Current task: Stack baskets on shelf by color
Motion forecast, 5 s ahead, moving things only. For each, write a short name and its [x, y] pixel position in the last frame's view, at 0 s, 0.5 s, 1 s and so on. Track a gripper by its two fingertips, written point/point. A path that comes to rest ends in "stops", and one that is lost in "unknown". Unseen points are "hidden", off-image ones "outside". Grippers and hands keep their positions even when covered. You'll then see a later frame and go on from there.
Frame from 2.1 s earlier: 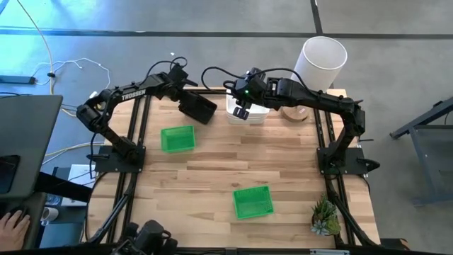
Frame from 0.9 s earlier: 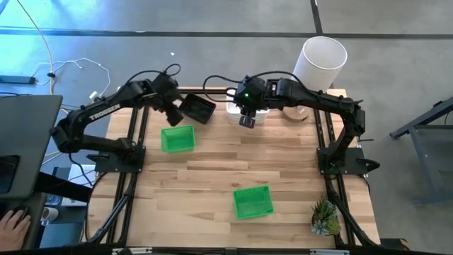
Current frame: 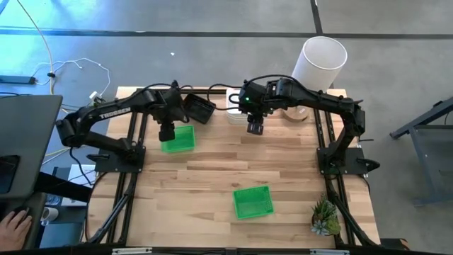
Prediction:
green plastic basket: [178, 139] [178, 139] [178, 139] [179, 139] [181, 142] [185, 145] [189, 147] [193, 149] [197, 147] [201, 144] [205, 144]
robot's left gripper: [172, 123]/[172, 128] [172, 127]/[173, 131] [173, 125]/[174, 130] [174, 129]/[175, 132] [176, 133]/[176, 133] [180, 134]/[180, 134] [182, 135]/[182, 135] [186, 140]/[186, 140] [189, 139]/[189, 139] [192, 135]/[192, 135] [196, 134]/[196, 134]
robot's right gripper: [248, 119]/[250, 112] [249, 119]/[250, 112] [250, 119]/[252, 112] [251, 119]/[252, 112] [250, 122]/[252, 116] [247, 139]/[249, 132] [247, 152]/[251, 145] [245, 163]/[249, 156] [231, 164]/[235, 157] [220, 156]/[224, 149] [215, 149]/[220, 140]

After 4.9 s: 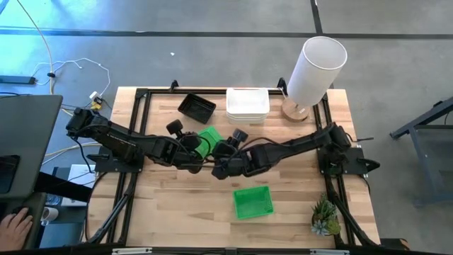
green plastic basket: [205, 144] [207, 147] [208, 149] [213, 150] [218, 148] [224, 146] [226, 145] [231, 153] [235, 158] [239, 161] [242, 165]
robot's left gripper: [196, 134]/[196, 134] [200, 137]/[200, 137] [201, 138]/[201, 138] [204, 140]/[206, 144] [204, 139]/[206, 145] [205, 144]/[207, 150] [203, 138]/[205, 144] [201, 134]/[203, 140] [199, 134]/[201, 139] [199, 136]/[201, 141] [200, 139]/[202, 145]
robot's right gripper: [215, 150]/[221, 141] [216, 144]/[222, 136] [220, 140]/[221, 139] [224, 139]/[224, 139] [233, 134]/[233, 134] [237, 130]/[237, 130] [236, 132]/[236, 132] [241, 139]/[241, 139] [254, 144]/[254, 144] [259, 154]/[259, 154] [259, 153]/[259, 153]

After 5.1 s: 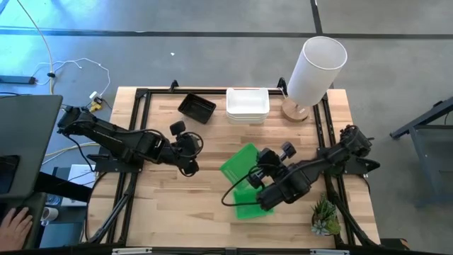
green plastic basket: [243, 166] [251, 155] [262, 146] [268, 152] [261, 172] [256, 187] [253, 197] [253, 198] [255, 197] stops
robot's left gripper: [200, 140]/[201, 146] [200, 140]/[201, 146] [200, 138]/[202, 144] [199, 132]/[202, 138] [199, 132]/[202, 137] [199, 132]/[202, 137] [199, 130]/[201, 135] [198, 126]/[201, 131] stops
robot's right gripper: [259, 152]/[259, 152] [259, 144]/[259, 144] [280, 130]/[280, 130] [284, 143]/[284, 143] [274, 168]/[274, 168] [269, 188]/[269, 188] [268, 194]/[268, 194] [268, 196]/[268, 196] [272, 194]/[272, 194] [273, 190]/[277, 190] [275, 176]/[280, 175]

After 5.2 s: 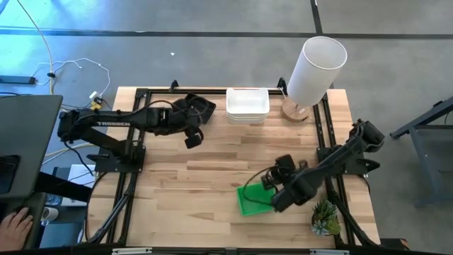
robot's left gripper: [197, 119]/[199, 124] [195, 113]/[197, 119] [195, 113]/[197, 118] [194, 116]/[196, 120] [196, 120]/[197, 124] [199, 118]/[201, 123] [199, 116]/[201, 120] [202, 121]/[203, 126] [203, 135]/[204, 140] [201, 149]/[202, 154] [200, 161]/[201, 166]
robot's right gripper: [274, 168]/[279, 167] [273, 149]/[277, 146] [275, 134]/[280, 131] [277, 123]/[282, 121] [280, 116]/[285, 113] [280, 115]/[285, 113] [274, 123]/[279, 120] [262, 149]/[264, 145] [261, 165]/[263, 159] [259, 183]/[260, 175] [258, 192]/[258, 183]

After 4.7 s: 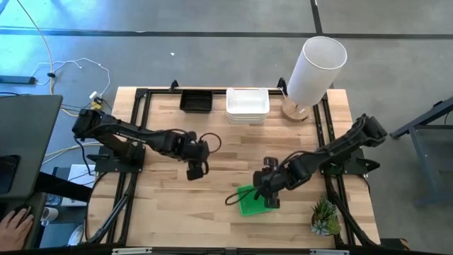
green plastic basket: [257, 198] [257, 198] [256, 195] [252, 183] [248, 167] [246, 155] [246, 148] stops
green plastic basket: [257, 198] [257, 198] [256, 196] [252, 184] [248, 168] [246, 156] [246, 149] stops
robot's left gripper: [201, 155]/[202, 160] [200, 162]/[200, 168] [200, 163]/[200, 168] [200, 162]/[200, 168] [200, 161]/[200, 166] [201, 157]/[201, 162] [202, 147]/[202, 152] [201, 142]/[202, 147] [201, 141]/[202, 147] [202, 147]/[202, 152] [205, 147]/[206, 153]
robot's right gripper: [260, 189]/[260, 181] [257, 192]/[257, 183] [254, 186]/[255, 178] [250, 172]/[252, 165] [247, 158]/[250, 151] [247, 145]/[251, 139] [248, 138]/[251, 132] [244, 143]/[246, 136] [241, 146]/[243, 139] [244, 143]/[246, 136] [243, 142]/[244, 135]

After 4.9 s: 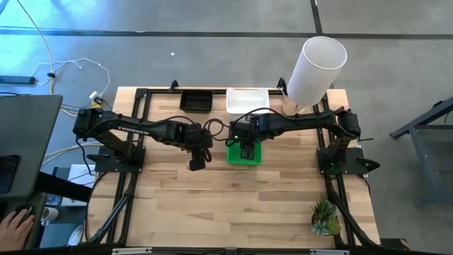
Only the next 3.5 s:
robot's left gripper: [205, 148]/[206, 153] [201, 140]/[201, 146] [193, 142]/[193, 147] [186, 144]/[186, 150] [179, 143]/[178, 149] [181, 147]/[180, 152] stops
robot's right gripper: [243, 143]/[244, 135] [242, 141]/[243, 133] [251, 132]/[253, 124] [266, 132]/[268, 125] [278, 140]/[279, 132] [283, 142]/[283, 135] [282, 144]/[283, 137] [280, 147]/[281, 139]

